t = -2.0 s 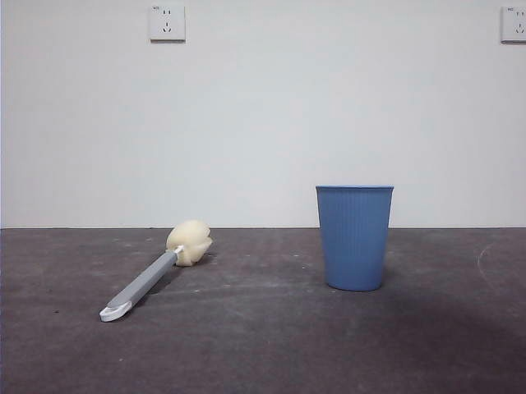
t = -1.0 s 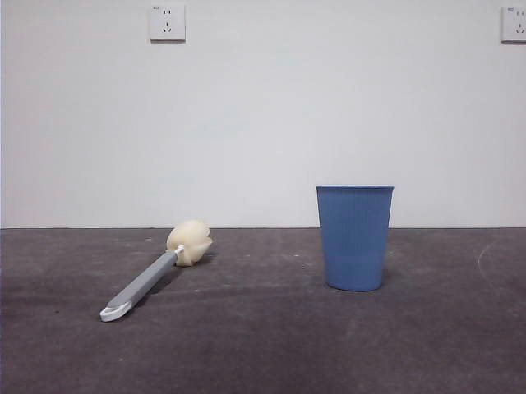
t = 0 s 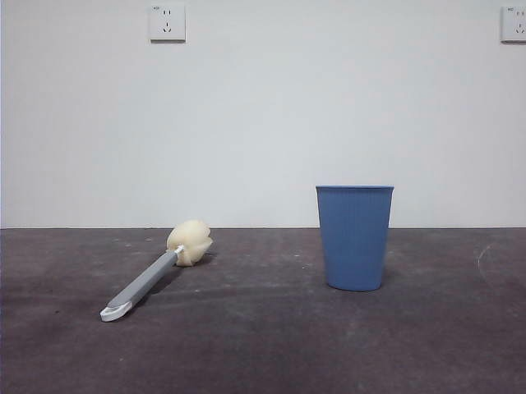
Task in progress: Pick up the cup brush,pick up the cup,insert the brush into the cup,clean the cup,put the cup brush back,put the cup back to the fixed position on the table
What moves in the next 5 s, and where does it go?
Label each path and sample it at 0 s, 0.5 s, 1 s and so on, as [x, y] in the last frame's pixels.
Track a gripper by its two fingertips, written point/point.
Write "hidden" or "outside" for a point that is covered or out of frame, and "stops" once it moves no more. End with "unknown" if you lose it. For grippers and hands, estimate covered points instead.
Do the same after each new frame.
cup brush with grey handle and cream sponge head: [159, 268] [159, 268] [159, 268] [159, 268] [159, 268] [164, 268] [162, 268] [162, 265] [165, 246] [165, 236] [169, 216]
left gripper: outside [11, 104]/[74, 60] [83, 248]/[162, 252] [88, 290]/[172, 300] [95, 303]/[155, 309] [110, 304]/[138, 311] [105, 303]/[128, 310] [103, 296]/[125, 304] [105, 263]/[127, 270] [103, 246]/[125, 252] [105, 217]/[125, 225]

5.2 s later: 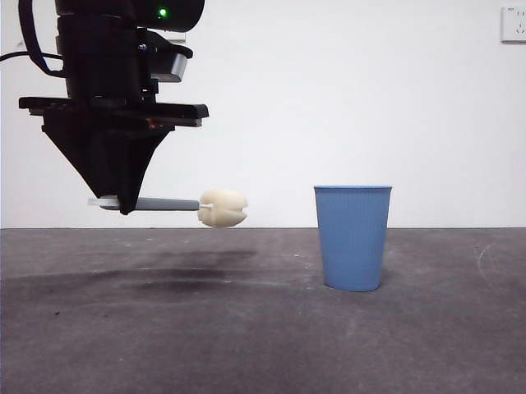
cup brush with grey handle and cream sponge head: [171, 206] [169, 84] [126, 24] [123, 26] [123, 27] [124, 33] [158, 46] [188, 97] [232, 143] [213, 147] [208, 149]
blue ribbed plastic cup: [352, 236] [352, 236] [352, 236] [352, 236] [351, 236] [355, 225] [395, 175] [400, 156] [386, 155] [374, 159] [367, 163]
left gripper: [107, 203]/[126, 213] [92, 83]/[109, 90] [31, 21]/[46, 24] [27, 23]/[42, 26] [26, 23]/[41, 27] [15, 27]/[27, 30] [23, 36]/[31, 41] [52, 82]/[58, 87] [101, 131]/[107, 137] [64, 133]/[68, 138] [60, 139]/[63, 145]
right gripper: outside [426, 107]/[476, 159] [358, 223]/[411, 246] [327, 253]/[373, 261] [321, 260]/[361, 264] [326, 261]/[365, 263] [410, 222]/[429, 207] [439, 201]/[441, 180] [436, 198]/[424, 172] [426, 197]/[410, 169] [418, 196]/[405, 169]

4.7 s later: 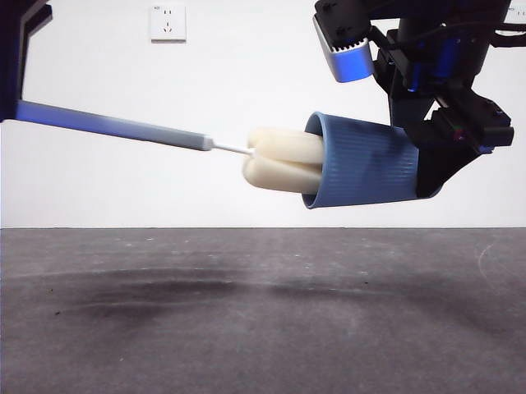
cup brush with grey handle and cream sponge head: [168, 139] [244, 159] [135, 153] [130, 141] [156, 213] [154, 264] stops
blue ribbed plastic cup: [372, 161] [363, 165] [352, 174] [333, 134] [302, 67] [303, 77] [307, 140] [316, 195] [332, 224] [340, 231] [341, 235]
left gripper: [0, 116]/[2, 121] [113, 160]/[118, 165] [5, 126]/[5, 132] [43, 138]/[57, 143] [98, 234]/[119, 240] [99, 290]/[127, 295] [88, 253]/[145, 253] [80, 199]/[155, 192] [81, 152]/[154, 138] [81, 152]/[154, 139] [80, 156]/[152, 143]
right gripper: [422, 195]/[408, 168] [415, 196]/[402, 169] [402, 196]/[396, 170] [344, 168]/[388, 148] [288, 96]/[352, 100] [288, 106]/[351, 111] [291, 175]/[347, 175] [300, 233]/[350, 229] [314, 261]/[363, 257] [314, 271]/[371, 268] [333, 272]/[397, 280]

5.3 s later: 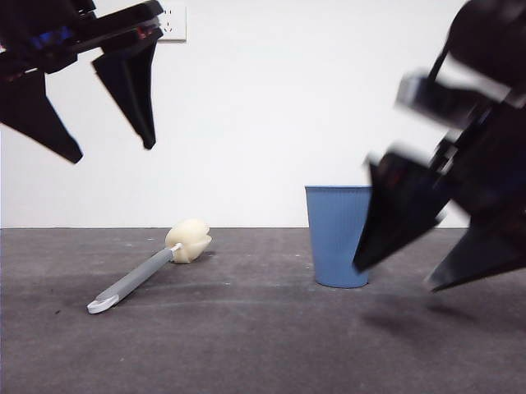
left gripper: [78, 161]/[150, 148] [19, 183]/[90, 173] [0, 177]/[81, 168] outside outside outside outside outside outside outside outside
right gripper: [357, 268]/[428, 286] [458, 127]/[510, 173] [485, 77]/[524, 125] [486, 77]/[524, 126] [486, 77]/[524, 126] [486, 77]/[524, 126] [486, 77]/[524, 126] [487, 78]/[524, 126] [489, 65]/[524, 114] outside outside

